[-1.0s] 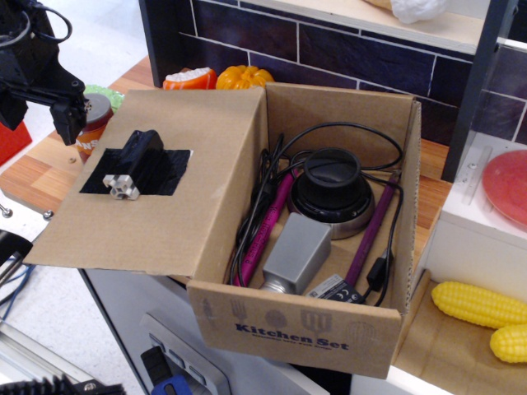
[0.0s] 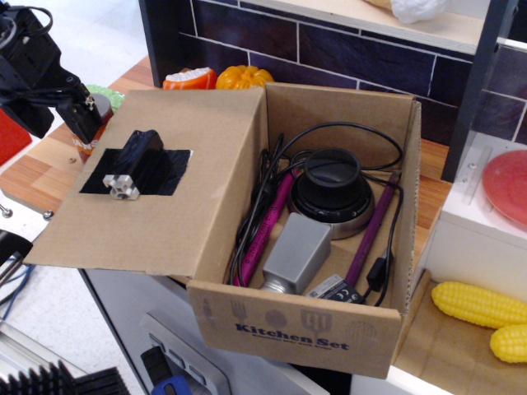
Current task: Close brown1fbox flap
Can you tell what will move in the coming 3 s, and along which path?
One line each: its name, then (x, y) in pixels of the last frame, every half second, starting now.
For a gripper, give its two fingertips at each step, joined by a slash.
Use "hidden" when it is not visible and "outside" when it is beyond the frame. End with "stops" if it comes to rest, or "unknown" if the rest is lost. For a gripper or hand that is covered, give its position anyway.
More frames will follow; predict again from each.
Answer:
brown cardboard box flap: (153, 179) (153, 179) (154, 181) (150, 168) (147, 145) (164, 119) (265, 99)
black robot gripper: (41, 137)/(86, 142) (45, 153)/(89, 151) (58, 169)/(97, 160) (44, 148)/(87, 137) (31, 96)/(82, 90) (51, 32)/(118, 31) outside

